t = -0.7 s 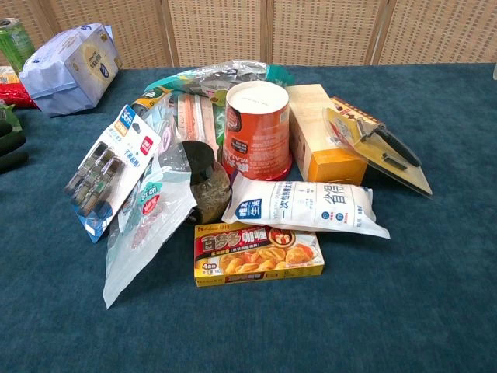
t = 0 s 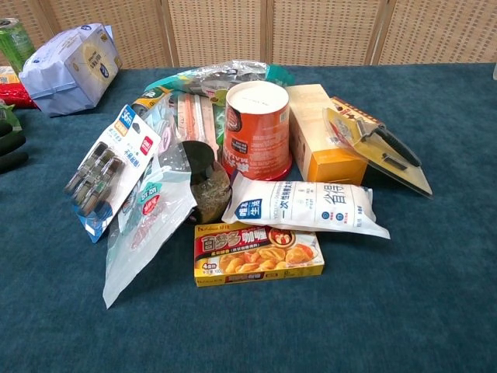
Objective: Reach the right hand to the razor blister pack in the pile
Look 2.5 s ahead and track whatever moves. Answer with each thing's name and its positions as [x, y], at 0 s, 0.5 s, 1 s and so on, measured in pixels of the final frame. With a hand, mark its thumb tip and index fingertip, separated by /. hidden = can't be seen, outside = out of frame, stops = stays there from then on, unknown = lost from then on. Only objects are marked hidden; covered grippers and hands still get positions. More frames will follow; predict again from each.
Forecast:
yellow razor blister pack: [376, 148] [376, 148] [376, 148] [376, 148] [390, 147] [423, 117]
right robot hand: outside [476, 155]/[450, 86] [388, 167]/[359, 98] [364, 166]/[343, 104] [359, 165]/[348, 112] [377, 137]/[376, 87]

